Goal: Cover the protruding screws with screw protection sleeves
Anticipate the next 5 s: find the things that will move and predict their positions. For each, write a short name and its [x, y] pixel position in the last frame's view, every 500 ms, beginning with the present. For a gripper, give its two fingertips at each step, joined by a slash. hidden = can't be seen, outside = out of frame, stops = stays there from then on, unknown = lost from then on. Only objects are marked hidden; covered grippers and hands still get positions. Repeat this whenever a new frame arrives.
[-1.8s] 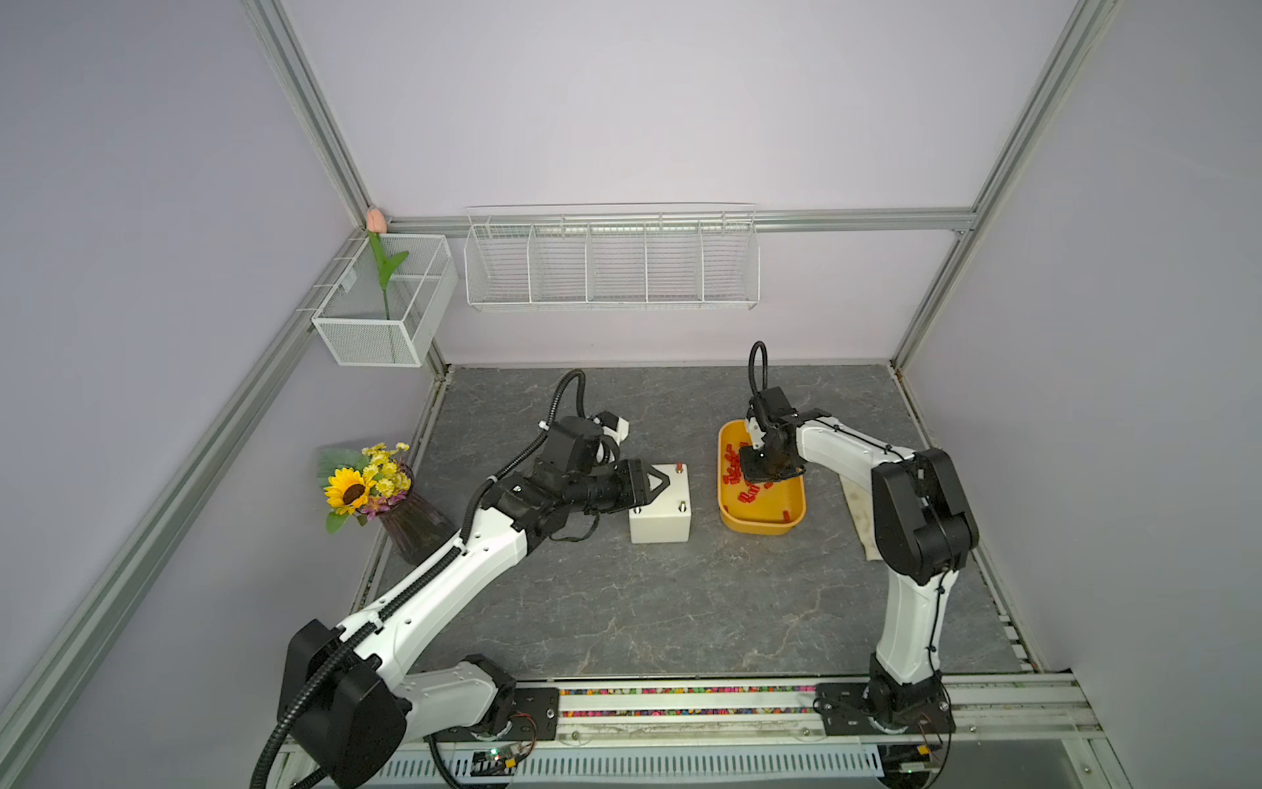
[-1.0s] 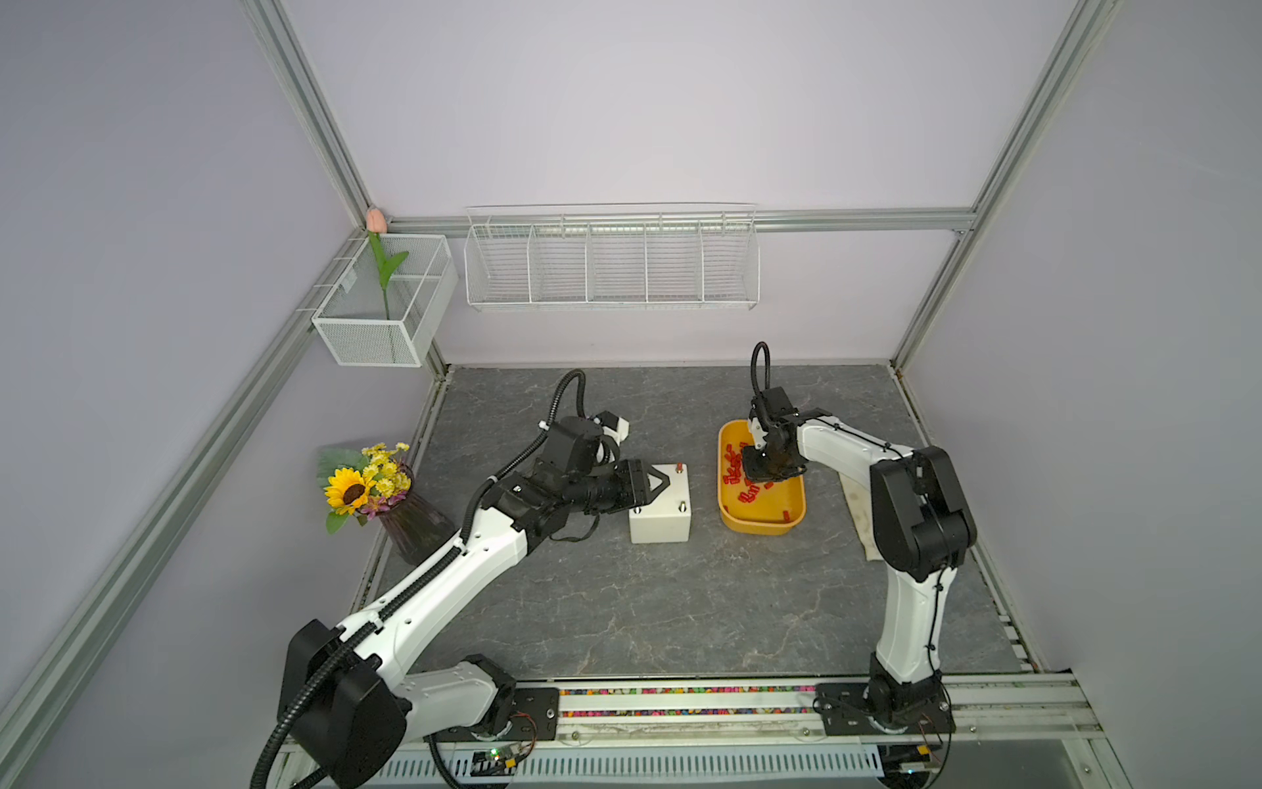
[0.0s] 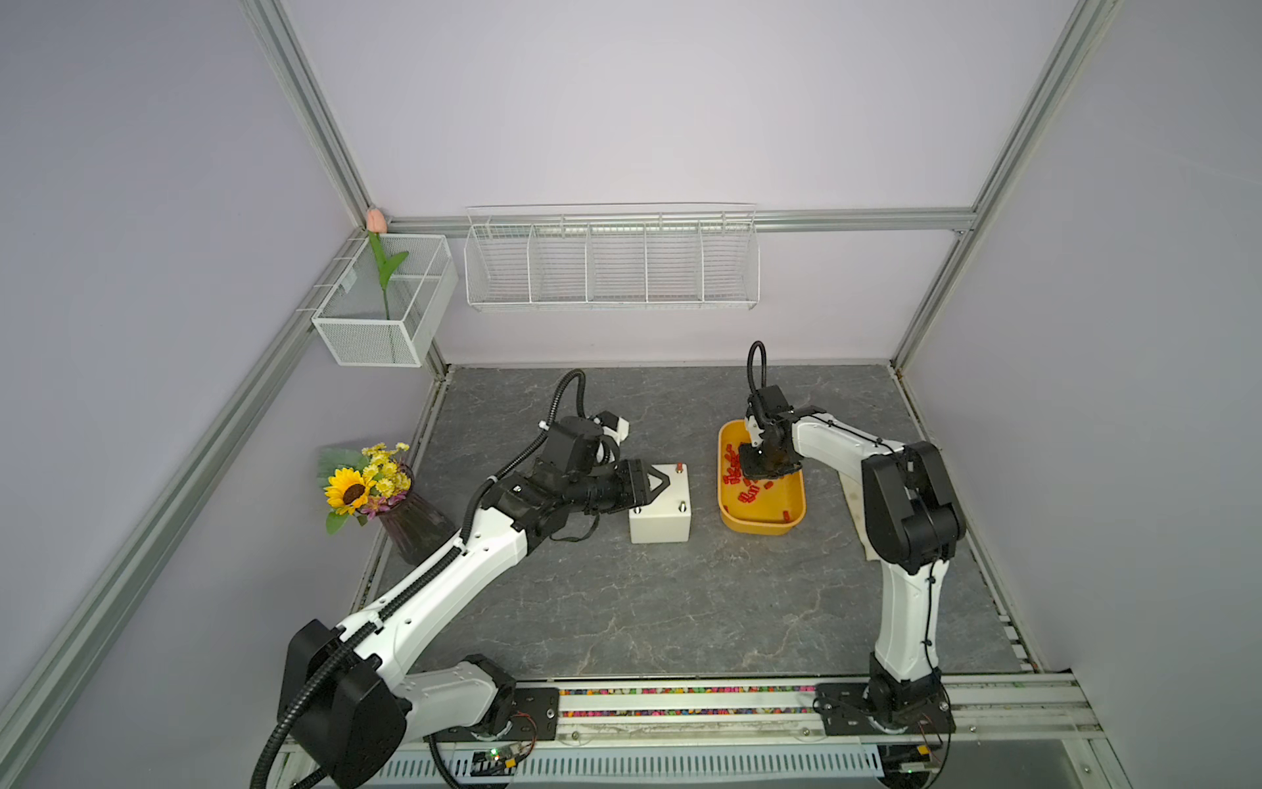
red screw sleeve: hidden hidden hidden hidden [757, 440] [754, 428] [749, 415] [745, 410] [740, 407] stops
robot's left gripper: [648, 488]/[668, 481] [648, 488]/[668, 481] [647, 489]/[668, 483] [647, 489]/[668, 483] [646, 478]/[664, 471] [667, 427]/[677, 422] [714, 418]/[722, 416] [734, 411]/[740, 411] stops
robot's right gripper: [749, 474]/[754, 474] [748, 474]/[755, 474] [748, 475]/[754, 475] [751, 475]/[754, 475] [758, 440]/[761, 440] [754, 419]/[757, 420] [747, 406]/[748, 406] [746, 397]/[747, 397] [740, 396]/[740, 396] [739, 395]/[740, 395] [744, 399]/[749, 401]

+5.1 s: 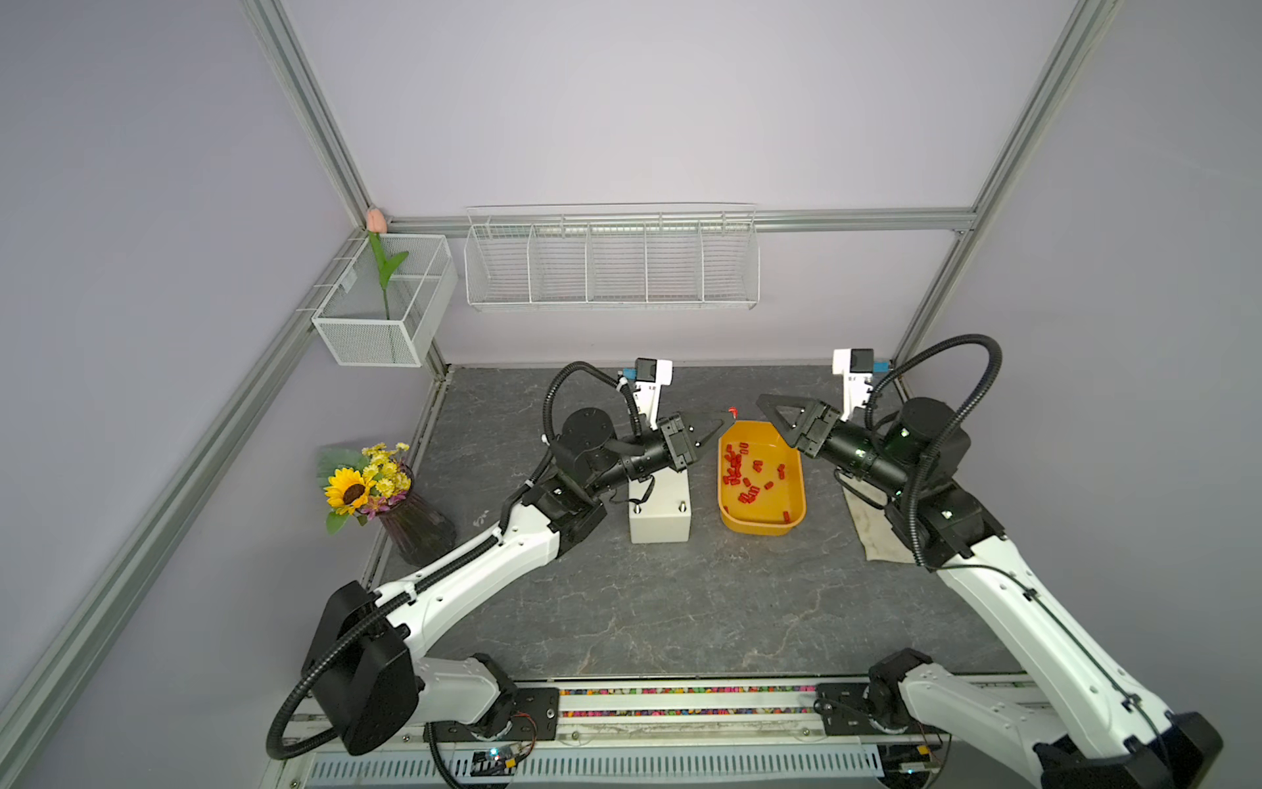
red screw sleeve: [732, 410] [725, 435] [718, 459] [712, 483] [714, 483] [714, 485] [714, 485] [719, 479] [720, 469] [720, 464] [710, 481]
robot's left gripper: [731, 418]/[731, 418] [696, 445]/[697, 446] [704, 483]/[704, 484] [710, 491]/[711, 492] [711, 491]/[711, 492] [712, 492]/[712, 493] [712, 494]/[713, 495] [692, 484]/[698, 490] [682, 463]/[691, 466] [661, 464]/[676, 462] [614, 497]/[636, 491]
robot's right gripper: [758, 398]/[766, 401] [768, 439]/[786, 438] [739, 473]/[741, 468] [721, 482]/[721, 479] [718, 489]/[719, 484] [716, 490]/[717, 486] [717, 488]/[717, 487] [722, 476]/[723, 475] [725, 464]/[726, 463] [724, 458]/[725, 457] [713, 476]/[715, 475]

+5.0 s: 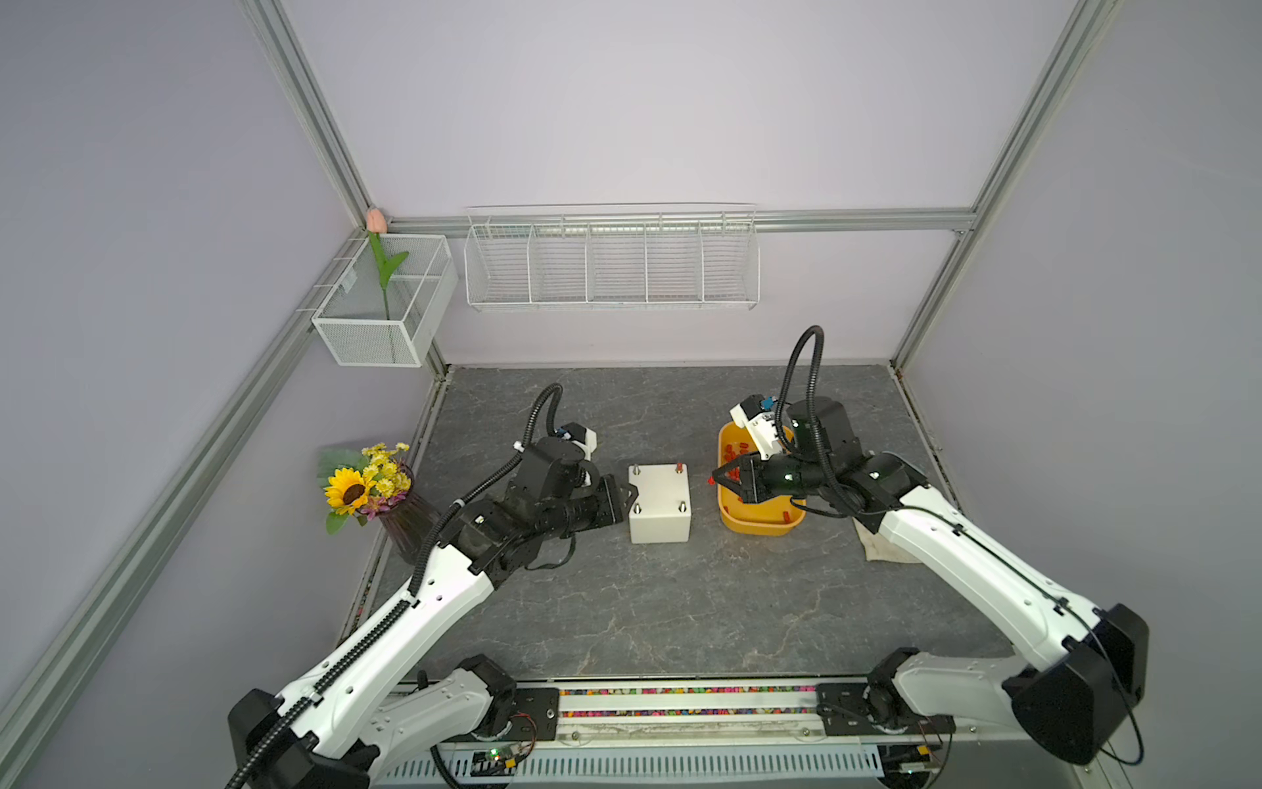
red screw sleeve: [710, 481] [701, 490] [693, 495] [686, 497] [681, 497] [680, 498] [680, 499] hidden hidden hidden hidden
robot's right gripper: [713, 476]/[715, 475] [703, 486]/[706, 485] [692, 492]/[694, 491] [687, 493]/[690, 492] [682, 493]/[685, 491] stops

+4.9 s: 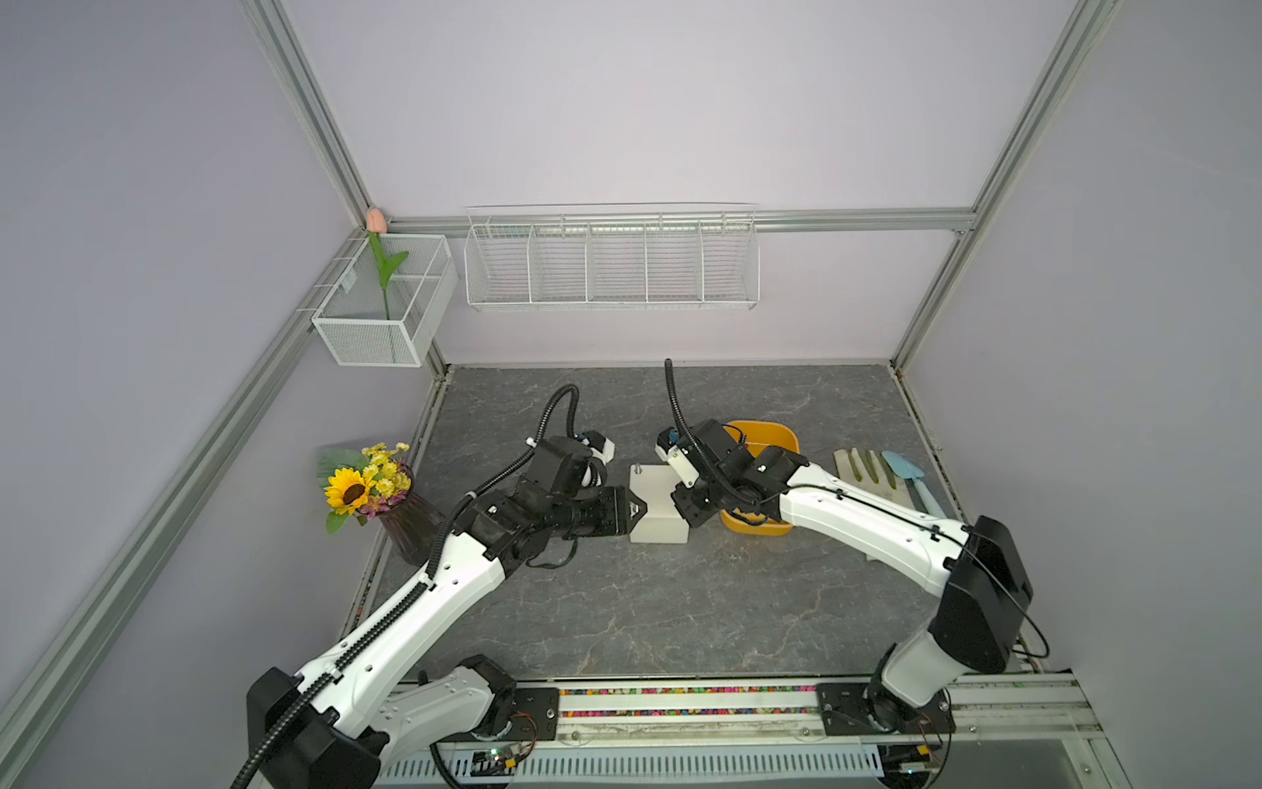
robot's left gripper: [622, 510]/[646, 508] [622, 511]/[645, 509] [622, 511]/[645, 509] [623, 510]/[646, 508] [624, 511]/[647, 509] [627, 510]/[649, 508] [627, 510]/[649, 508] [627, 512]/[649, 510] [639, 514]/[661, 511] [671, 503]/[693, 501] [672, 503]/[694, 501]
robot's right gripper: [679, 499]/[683, 496] [679, 499]/[682, 497] [678, 502]/[684, 498] [680, 498]/[688, 492] [682, 495]/[685, 492] [681, 497]/[683, 494] [682, 504]/[685, 502] [679, 506]/[686, 500] [705, 483]/[718, 476] [756, 476]/[768, 474] [748, 487]/[759, 486]

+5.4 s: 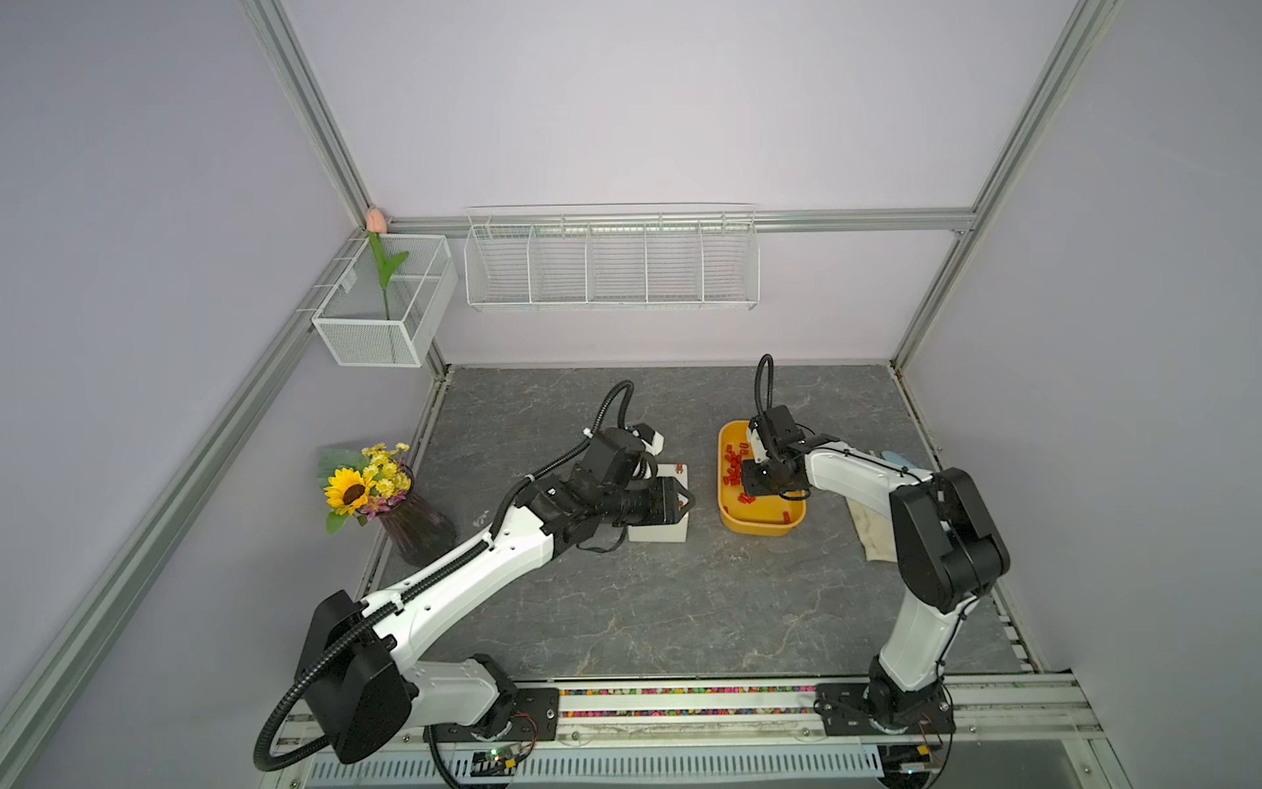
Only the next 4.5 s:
robot's left gripper: [672, 503]/[694, 501] [672, 503]/[694, 501] [671, 503]/[694, 501] [666, 497]/[687, 495] [660, 471]/[677, 469] [684, 465]/[694, 465] [702, 473]/[709, 473] [711, 480]/[719, 482] stops
robot's right gripper: [745, 484]/[756, 483] [744, 485]/[752, 485] [748, 483]/[750, 483] [754, 458]/[755, 457] [749, 456]/[750, 455] [727, 490]/[728, 489] stops

